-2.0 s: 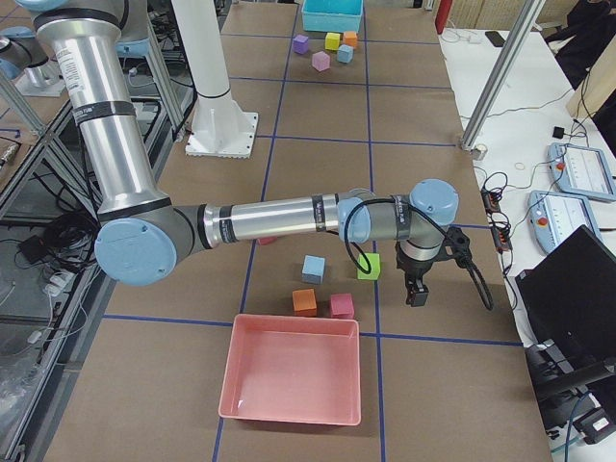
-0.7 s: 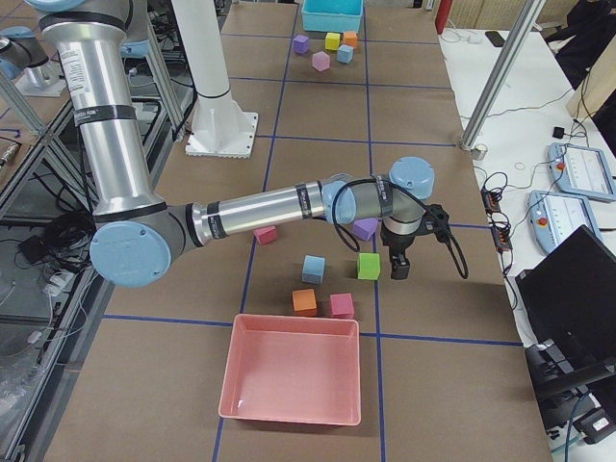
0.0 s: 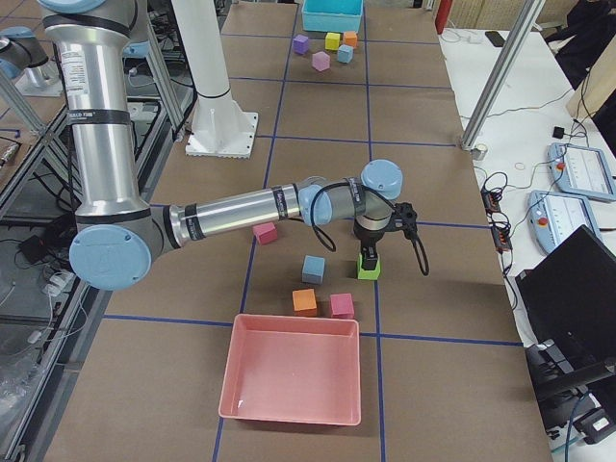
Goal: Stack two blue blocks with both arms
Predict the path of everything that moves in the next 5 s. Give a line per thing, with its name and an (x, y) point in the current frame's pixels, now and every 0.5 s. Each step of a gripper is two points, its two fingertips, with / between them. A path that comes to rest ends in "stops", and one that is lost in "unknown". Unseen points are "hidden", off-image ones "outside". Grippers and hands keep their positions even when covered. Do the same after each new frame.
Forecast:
robot's right gripper: (361, 238)/(366, 267) (344, 241)/(347, 269) (333, 239)/(335, 264) (325, 244)/(325, 269) (317, 252)/(317, 277) (317, 253)/(316, 277) (315, 255)/(314, 280) (314, 258)/(313, 283) (312, 258)/(311, 283) (311, 265)/(311, 289) (314, 264)/(312, 285)

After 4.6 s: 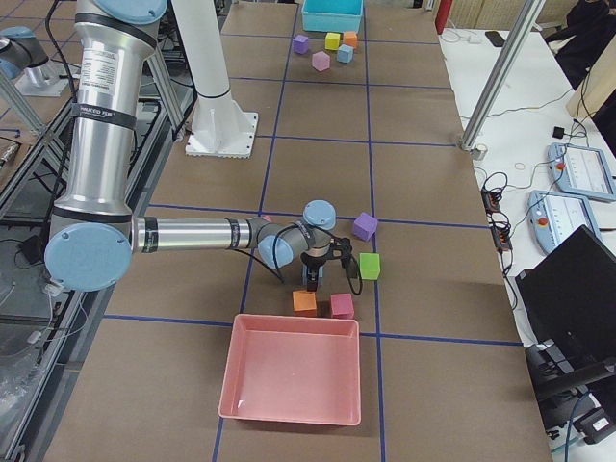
light blue block: (313, 269) (315, 265) (316, 261) (328, 225) (338, 184) (336, 148) (337, 140) (337, 136) (337, 135) (335, 136) hidden
robot's right gripper: (312, 265)/(311, 289) (314, 265)/(313, 284) (317, 258)/(316, 273) (333, 216)/(332, 231) (338, 168)/(337, 181) (336, 141)/(335, 153) (336, 136)/(336, 146) (338, 131)/(338, 140) (337, 132)/(337, 142) (334, 135)/(334, 144) (345, 125)/(344, 141)

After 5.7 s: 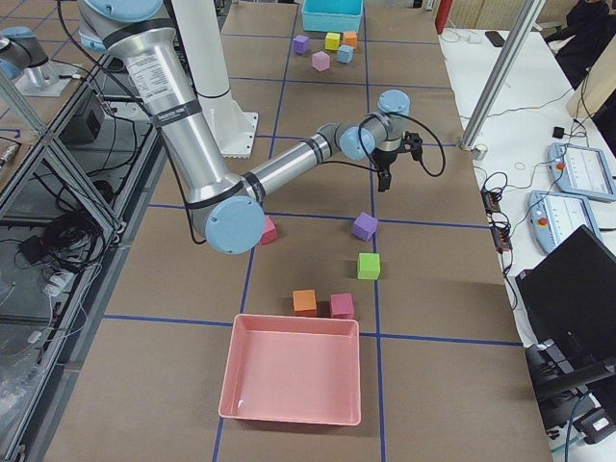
robot's left gripper: outside (378, 7)/(375, 14) (373, 27)/(369, 34) (369, 35)/(365, 42) (362, 36)/(359, 44) (356, 43)/(352, 51) (351, 47)/(347, 55) (349, 50)/(344, 58) stops
robot's right gripper: (378, 171)/(382, 192) (393, 228)/(403, 257) (367, 264)/(375, 298) (337, 292)/(342, 328) (333, 311)/(338, 347) stops

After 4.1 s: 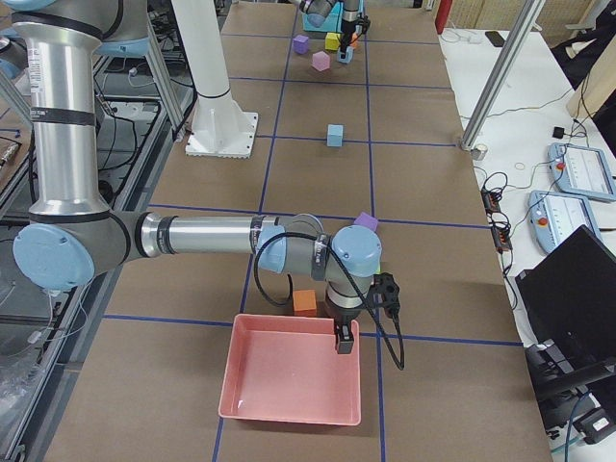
light blue block: (345, 54) (347, 51) (349, 49) (349, 54) (344, 75) (339, 97) (337, 107) (335, 115) (334, 121) stops
robot's left gripper: (347, 53)/(343, 60) (346, 55)/(343, 60) (349, 53)/(347, 58) (348, 52)/(347, 57) (336, 74)/(336, 80) (338, 97)/(339, 103) (340, 110)/(339, 116) (335, 117)/(334, 124) (334, 120)/(333, 128) stops

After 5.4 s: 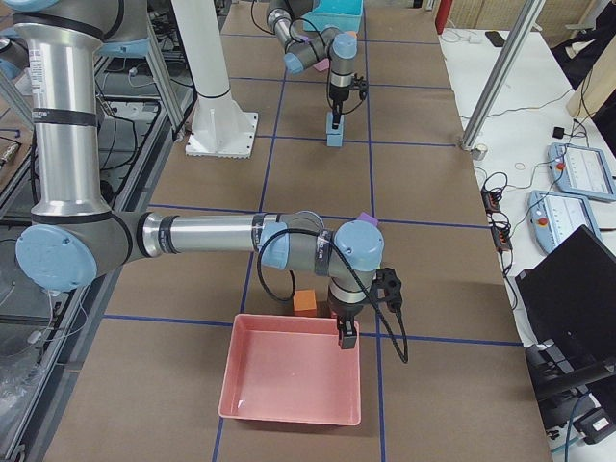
robot's left gripper: (335, 122)/(334, 130) (335, 122)/(334, 130) (335, 120)/(334, 130) (337, 112)/(336, 125) (351, 73)/(349, 82) (365, 34)/(361, 42) (367, 7)/(363, 14) outside/(362, 6) outside stops
robot's right gripper: (338, 306)/(343, 342) (338, 306)/(343, 342) (338, 306)/(343, 341) (338, 305)/(344, 341) (338, 306)/(343, 342) (339, 304)/(344, 340) (342, 299)/(346, 335) (345, 297)/(349, 333) (348, 301)/(354, 337) stops

